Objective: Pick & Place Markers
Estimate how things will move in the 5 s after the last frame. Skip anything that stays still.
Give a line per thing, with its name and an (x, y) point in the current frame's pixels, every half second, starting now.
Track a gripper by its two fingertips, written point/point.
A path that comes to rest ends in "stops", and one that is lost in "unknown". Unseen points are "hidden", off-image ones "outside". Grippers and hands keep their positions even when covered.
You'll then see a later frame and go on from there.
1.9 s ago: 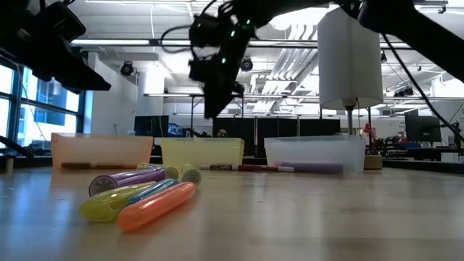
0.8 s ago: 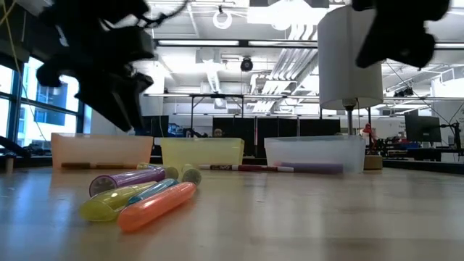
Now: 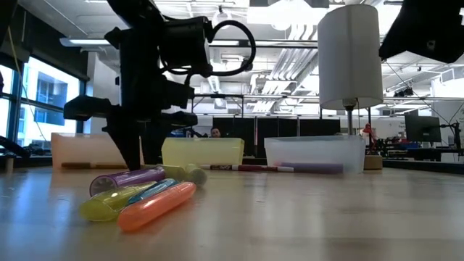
pale green highlighter: (162, 172) (216, 121) (269, 71) (307, 100) hidden hidden hidden hidden hidden hidden hidden
pale green highlighter: (195, 175) (247, 174) (299, 173) (337, 172) (352, 172) (351, 172) (350, 172) (351, 172) (352, 172) (348, 172) (345, 171)
robot's left gripper: (145, 182)/(133, 183) (156, 143)/(150, 143) (254, 82)/(253, 83) (294, 105)/(292, 107) (300, 105)/(298, 109) (274, 66)/(275, 66) (235, 104)/(235, 104) (118, 103)/(118, 103) (76, 63)/(76, 63) (60, 58)/(60, 58) (62, 56)/(62, 56)
robot's right gripper: (382, 55)/(382, 55) (462, 65)/(462, 65) outside outside outside outside outside (390, 72)/(390, 72) (345, 94)/(345, 94) (368, 151)/(375, 147) (354, 187)/(367, 181)

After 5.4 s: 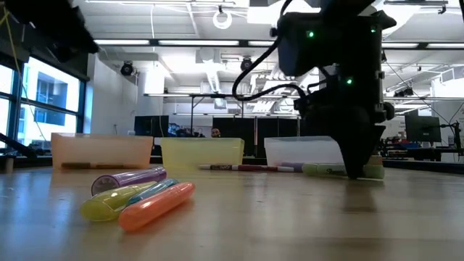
pale green highlighter: (343, 171) (335, 158) (328, 145) (323, 138) hidden hidden hidden hidden hidden hidden hidden
orange highlighter: (157, 206) (157, 206) (157, 206) (157, 206) (157, 206) (157, 206) (157, 206) (161, 204) (179, 196) (192, 195) (202, 194)
robot's left gripper: (96, 48)/(95, 47) (172, 28)/(175, 11) (223, 40)/(232, 29) (213, 46)/(222, 36) (205, 64)/(217, 53) (207, 113)/(224, 102) (229, 110)/(230, 110) (89, 191)/(90, 191) (162, 186)/(162, 186) (195, 175)/(195, 175) (253, 122)/(253, 122)
robot's right gripper: (355, 180)/(357, 178) (327, 90)/(328, 90) (317, 118)/(318, 117) (330, 145)/(333, 144) (334, 93)/(336, 96) (366, 66)/(366, 67) (377, 61)/(377, 62) (380, 59)/(380, 59) (376, 60)/(376, 60) stops

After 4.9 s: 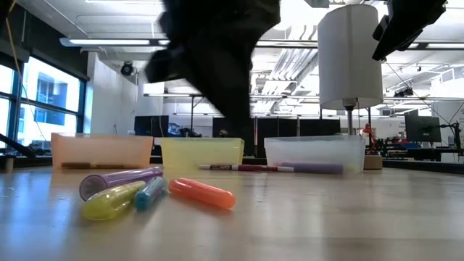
purple highlighter: (120, 182) (120, 182) (121, 182) (112, 182) (104, 182) (104, 181) (111, 180) (93, 177) (69, 172) (45, 168) (28, 166)
yellow highlighter: (114, 200) (113, 200) (112, 200) (104, 201) (96, 202) (93, 200) (93, 196) (122, 178) (159, 155) (196, 133) (197, 151)
blue highlighter: (150, 193) (150, 193) (149, 193) (150, 193) (150, 192) (157, 192) (168, 191) stops
robot's left gripper: (243, 130)/(243, 130) (239, 121)/(239, 121) (226, 131)/(213, 126) (158, 154)/(146, 152) (112, 189)/(123, 188) (106, 205)/(120, 208) (99, 231)/(103, 233) (176, 132)/(181, 131) (217, 85)/(219, 85) (201, 123)/(202, 122) (195, 142)/(197, 143)
robot's right gripper: (376, 60)/(376, 60) (375, 60)/(375, 60) (371, 60)/(371, 60) (365, 60)/(365, 60) (365, 60)/(365, 60) (366, 60)/(366, 60) (369, 60)/(369, 60) (369, 60)/(369, 60) (360, 62)/(360, 62) (344, 80)/(344, 80) (334, 81)/(334, 81)

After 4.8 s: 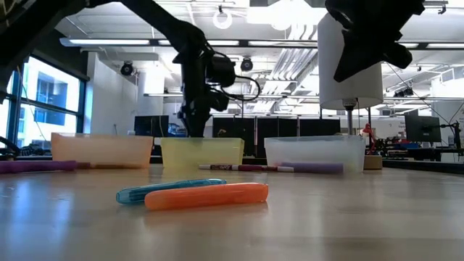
blue highlighter: (170, 191) (170, 191) (170, 191) (170, 191) (170, 191) (170, 191) (172, 188) (185, 161) (203, 120) (202, 102) (220, 140)
robot's left gripper: (196, 144)/(197, 144) (204, 111)/(206, 109) (210, 59)/(210, 58) (137, 57)/(137, 57) (96, 63)/(96, 63) (80, 56)/(80, 56) (76, 57)/(76, 57) (79, 59)/(79, 59) (88, 63)/(87, 61) (98, 66)/(98, 64) (100, 67)/(100, 65)
robot's right gripper: (336, 82)/(336, 82) (332, 80)/(332, 80) (336, 81)/(336, 81) (318, 63)/(319, 63) (240, 61)/(240, 61) (212, 138)/(206, 138) (211, 199)/(204, 194) (225, 168)/(225, 168) (227, 116)/(227, 117) (211, 105)/(211, 105) (219, 132)/(221, 132)

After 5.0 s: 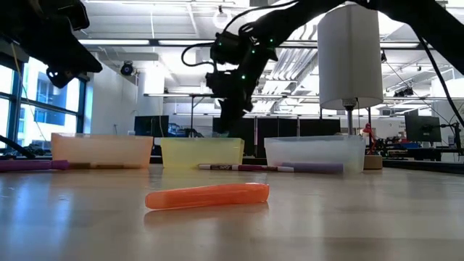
purple highlighter: (25, 166) (25, 166) (25, 166) (25, 166) (27, 166) (32, 168) (88, 136) (157, 94) (220, 52) (258, 7) (291, 9)
robot's left gripper: (100, 67)/(100, 65) (93, 91)/(92, 79) (28, 138)/(31, 139) (9, 157)/(8, 165) (5, 165)/(5, 174) (6, 172)/(4, 175) (5, 186)/(3, 188) (78, 164)/(78, 163) (229, 52)/(233, 45) (261, 17)/(264, 10) (298, 12)/(301, 4)
robot's right gripper: (219, 132)/(221, 132) (227, 106)/(230, 108) (220, 91)/(221, 92) (215, 85)/(216, 85) (216, 85)/(216, 85) (216, 85)/(217, 86) (219, 86)/(219, 87) (295, 121)/(295, 121) (306, 32)/(306, 33) outside/(285, 10) outside/(275, 12)

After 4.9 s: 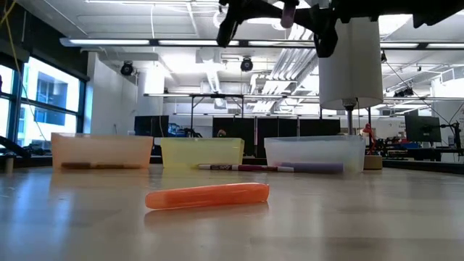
purple highlighter: (289, 9) (297, 11) (296, 24) (301, 55) (319, 147) (318, 159) stops
maroon Expo marker: (246, 168) (246, 168) (246, 168) (246, 168) (246, 168) (246, 168) (246, 168) (246, 168) (246, 168) (243, 169) (206, 172)
robot's left gripper: (291, 14)/(295, 6) (301, 11)/(305, 3) (285, 39)/(299, 14) (211, 71)/(224, 58) (141, 92)/(150, 77) (110, 63)/(108, 42) (97, 53)/(89, 35) (91, 57)/(82, 40) (90, 57)/(82, 39) (91, 58)/(85, 40) (92, 58)/(87, 41)
robot's right gripper: outside/(275, 12) outside/(276, 6) (277, 6)/(276, 13) (282, 58)/(283, 60) (305, 139)/(308, 139) (285, 99)/(290, 102) (245, 88)/(245, 88) (240, 138)/(240, 138) (254, 155)/(254, 155) (259, 170)/(259, 170) (241, 157)/(241, 157)

